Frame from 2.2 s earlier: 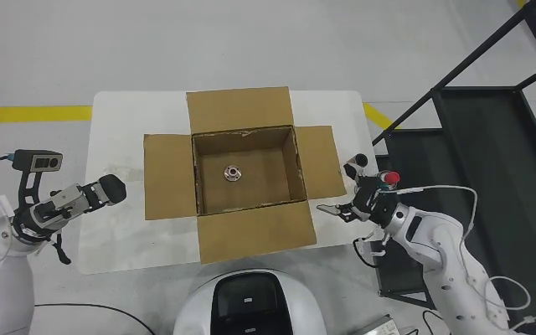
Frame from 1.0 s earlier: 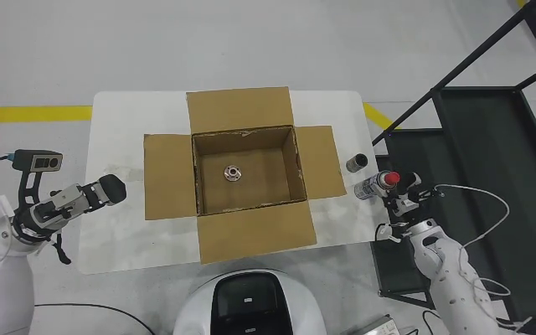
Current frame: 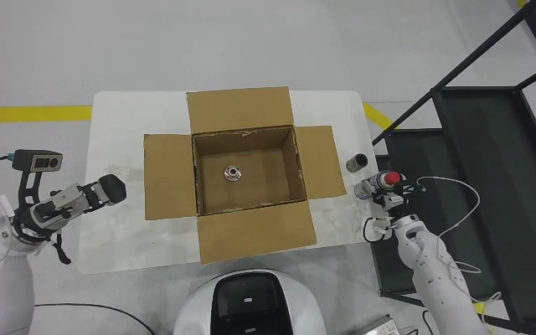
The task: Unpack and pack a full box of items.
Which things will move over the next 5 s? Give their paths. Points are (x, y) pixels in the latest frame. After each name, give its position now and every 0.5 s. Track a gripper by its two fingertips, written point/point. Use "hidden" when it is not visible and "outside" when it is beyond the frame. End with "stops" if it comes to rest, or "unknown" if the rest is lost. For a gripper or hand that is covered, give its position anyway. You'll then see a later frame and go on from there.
blue spray can with red cap: (376, 185) (368, 171) (361, 157) (327, 153) (280, 174) (264, 178) (245, 198) stops
robot's right gripper: (361, 182)/(395, 174) (370, 173)/(386, 170) (384, 157)/(406, 146) (303, 164)/(320, 141) (266, 188)/(279, 164) (256, 191)/(271, 161) (248, 201)/(274, 153) (324, 165)/(357, 135) (349, 156)/(382, 143) (344, 160)/(377, 152) (343, 164)/(369, 157)

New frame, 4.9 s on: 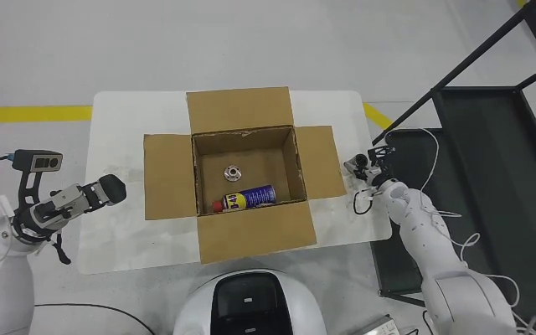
short metal tube: (357, 162) (356, 161) (369, 137) (315, 152) (295, 156) (279, 156) (262, 161) (255, 172) stops
robot's left gripper: (126, 183)/(74, 191) (126, 182)/(74, 191) (126, 183)/(74, 191) (126, 182)/(74, 191) (126, 183)/(74, 191) (126, 183)/(74, 191) (125, 181)/(76, 187) (117, 175)/(88, 170) (142, 171)/(124, 163) (160, 156)/(123, 146) (206, 152)/(181, 140)
robot's right gripper: (342, 164)/(372, 156) (347, 157)/(357, 154) (359, 137)/(369, 130) (289, 164)/(297, 150) (287, 165)/(295, 152) (254, 160)/(260, 146) (250, 166)/(255, 154) (244, 178)/(254, 147) (267, 198)/(273, 150) (272, 199)/(278, 152) (322, 160)/(325, 141)

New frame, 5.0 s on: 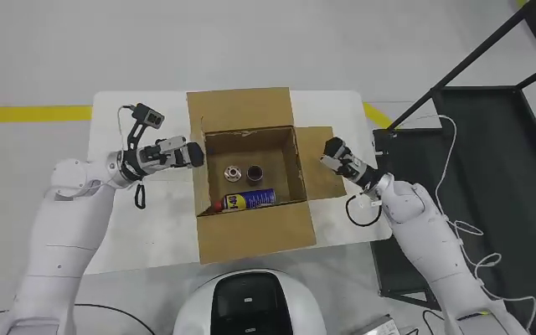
robot's left gripper: (206, 152)/(181, 140) (232, 170)/(229, 160) (228, 170)/(228, 163) (218, 163)/(222, 161) (213, 155)/(220, 158) (190, 113)/(191, 115) (189, 110)/(190, 113) (175, 98)/(198, 104) (185, 99)/(205, 96) (197, 98)/(210, 90) (198, 90)/(199, 85)
robot's right gripper: (322, 160)/(325, 141) (346, 160)/(347, 160) (351, 167)/(334, 159) (294, 183)/(287, 166) (269, 190)/(280, 165) (301, 179)/(302, 168) (302, 179)/(303, 169) (325, 167)/(320, 175) (331, 185)/(328, 202) (334, 191)/(333, 210) (318, 194)/(318, 215)

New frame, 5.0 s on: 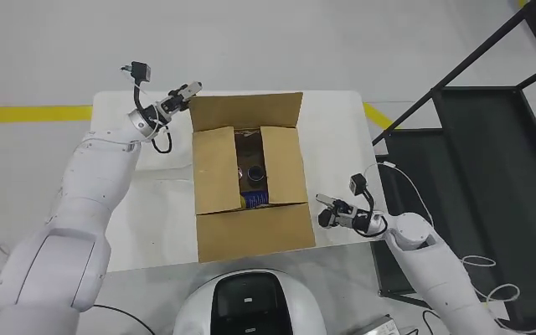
clear tape strip: (152, 173) (151, 171) (147, 164) (149, 168) stops
robot's left gripper: (198, 90)/(199, 85) (207, 100)/(206, 99) (203, 104)/(203, 104) (210, 108)/(210, 109) (212, 107)/(212, 110) (217, 111)/(218, 115) (218, 140)/(223, 144) (215, 144)/(219, 149) (213, 145)/(215, 150) (209, 136)/(206, 139) (197, 139)/(189, 139)
robot's right gripper: (318, 194)/(318, 215) (323, 172)/(302, 203) (326, 162)/(295, 198) (330, 166)/(305, 201) (332, 175)/(303, 213) (343, 149)/(305, 182) (329, 141)/(302, 166) (308, 136)/(293, 156) (299, 131)/(291, 153) (294, 131)/(290, 153) (294, 131)/(290, 153)

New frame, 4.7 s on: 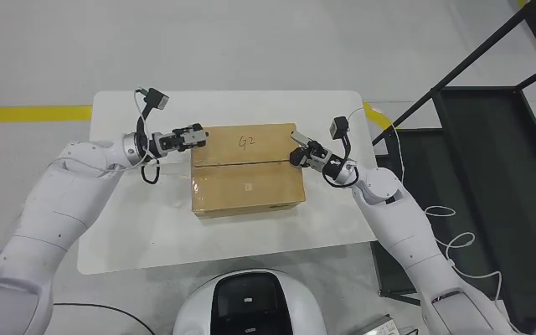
clear tape strip: (150, 169) (150, 169) (150, 169) (150, 169) (150, 169) (150, 169) (152, 163) (161, 153) (179, 148) (197, 151) (210, 156)
robot's left gripper: (209, 134)/(205, 135) (182, 151)/(171, 144) (170, 167)/(158, 153) (176, 178)/(163, 159) (169, 185)/(160, 162) (167, 179)/(157, 154) (159, 156)/(159, 156) (172, 145)/(172, 145) (201, 146)/(201, 146) (219, 158)/(219, 158) (223, 161)/(229, 158)

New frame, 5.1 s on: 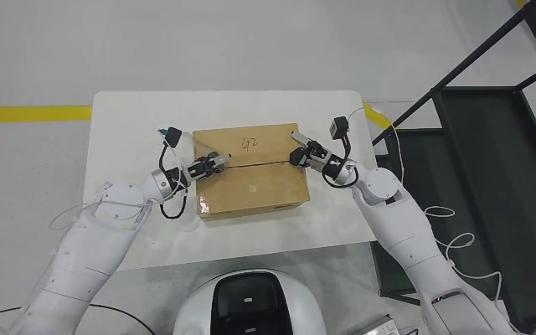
clear tape strip: (213, 157) (226, 161) (228, 161) (229, 162) (233, 163) (241, 165) (247, 169) stops
robot's left gripper: (221, 161)/(231, 156) (230, 164)/(246, 160) (224, 152)/(235, 150) (221, 155)/(236, 150) (246, 163)/(261, 161) (259, 154)/(264, 165) (200, 140)/(199, 150) (202, 171)/(198, 180) (242, 170)/(258, 203) (253, 146)/(270, 198) (253, 145)/(269, 197)
robot's right gripper: (294, 131)/(290, 153) (306, 125)/(298, 148) (310, 123)/(301, 147) (315, 122)/(305, 145) (329, 116)/(315, 140) (350, 113)/(330, 136) (338, 113)/(317, 137) (353, 109)/(330, 133) (388, 114)/(357, 137) (389, 116)/(359, 139) (393, 115)/(354, 138)

